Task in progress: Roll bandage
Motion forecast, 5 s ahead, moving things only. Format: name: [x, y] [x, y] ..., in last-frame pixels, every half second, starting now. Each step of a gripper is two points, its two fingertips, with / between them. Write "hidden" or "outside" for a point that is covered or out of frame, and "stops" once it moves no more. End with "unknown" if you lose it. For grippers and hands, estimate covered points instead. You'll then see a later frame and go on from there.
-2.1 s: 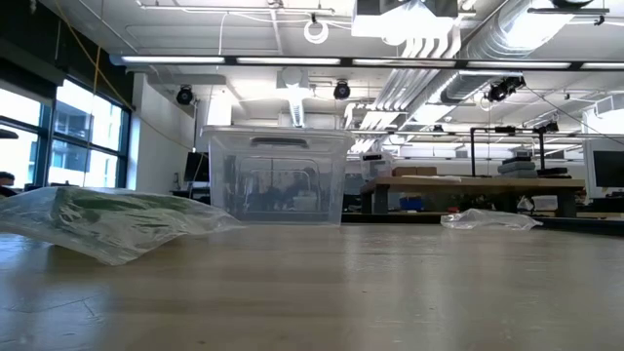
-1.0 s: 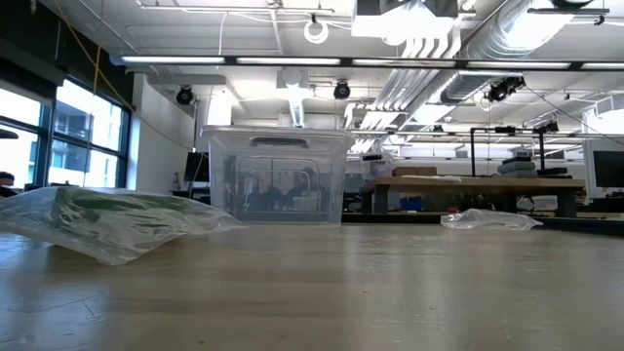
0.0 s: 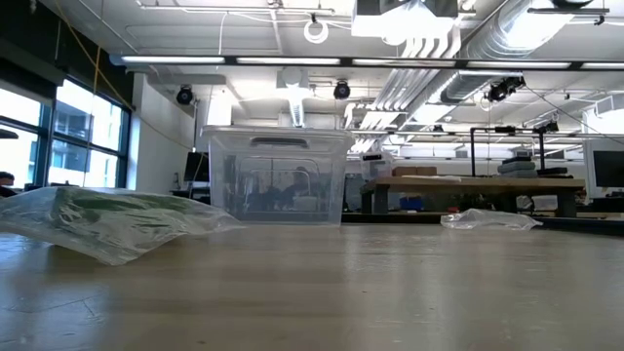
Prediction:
green bandage roll: hidden hidden hidden hidden hidden [363, 14] [438, 28] [513, 42] [558, 51] hidden hidden
robot's left gripper: outside outside [346, 4]/[347, 3] outside [246, 41]/[246, 40] outside outside outside outside outside outside

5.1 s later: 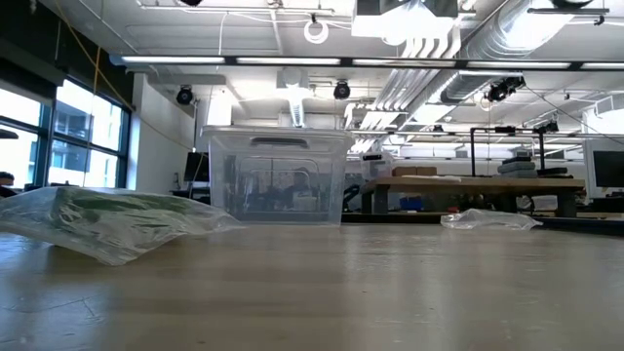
robot's right gripper: outside outside outside outside outside [354, 4]/[362, 39] outside outside outside outside outside

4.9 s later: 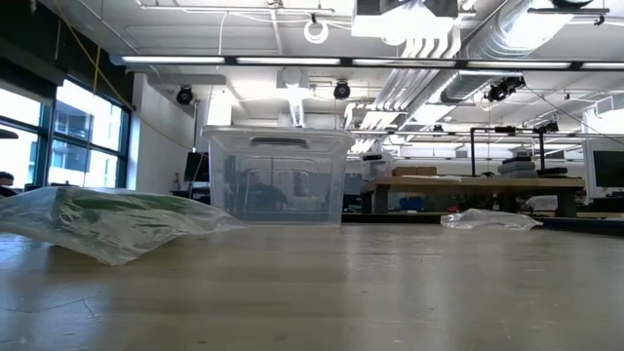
green bandage roll: hidden hidden hidden [449, 166] [400, 86] [448, 123] [446, 136] [425, 130] [414, 116] [364, 140] [359, 132]
robot's left gripper: outside outside outside outside outside outside outside outside outside [319, 54]/[319, 54] [332, 110]/[332, 110]
robot's right gripper: outside outside outside outside outside/[569, 28] outside outside/[584, 198] [536, 239]/[516, 226] [510, 293]/[496, 283] outside outside

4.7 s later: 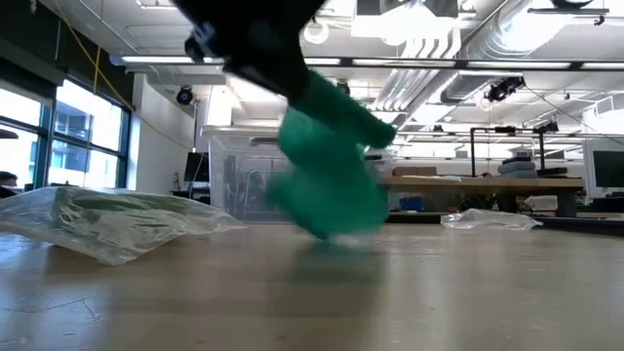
green bandage roll: [333, 161] [375, 112] [424, 132] [452, 143] [461, 138] [462, 139] [512, 138] hidden hidden hidden hidden
robot's left gripper: [313, 99]/[313, 99] [370, 36]/[371, 36] outside outside outside outside outside outside outside outside outside

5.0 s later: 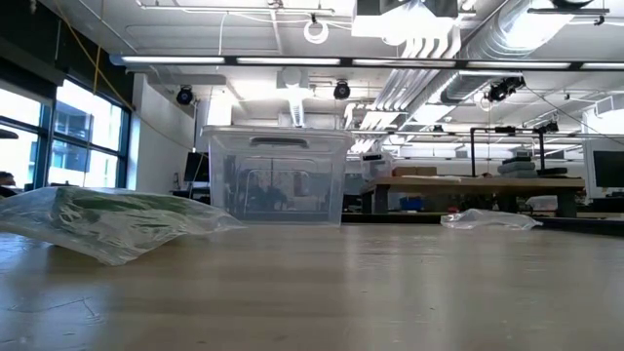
green bandage roll: hidden hidden [449, 178] [474, 189] [430, 225] [389, 233] [365, 235] [363, 238] [385, 206] [422, 152] [397, 131]
robot's left gripper: outside outside outside outside [383, 137]/[384, 136] [296, 137]/[297, 136] [258, 158]/[259, 157] [258, 157]/[259, 157] [258, 158]/[259, 157] [253, 166]/[254, 165] [220, 196]/[221, 196]
robot's right gripper: outside outside outside outside outside outside [576, 219]/[477, 210] [472, 243]/[450, 241] [476, 246]/[429, 240] [603, 192]/[595, 193] outside

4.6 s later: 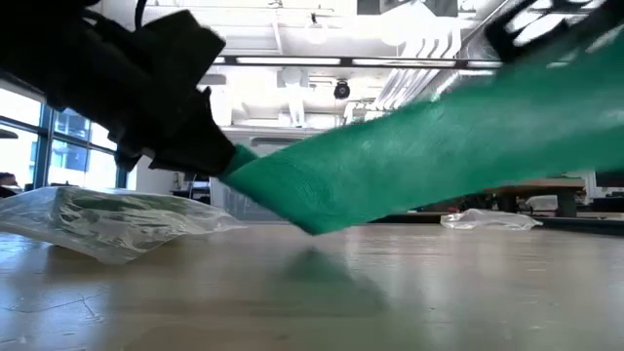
green bandage roll: [429, 141] [390, 129] [350, 117] [375, 74] [473, 4] hidden hidden hidden hidden hidden hidden
robot's left gripper: [247, 174]/[248, 173] [219, 197]/[220, 197] [201, 213]/[202, 213] [264, 148]/[265, 147] outside outside outside outside outside outside outside

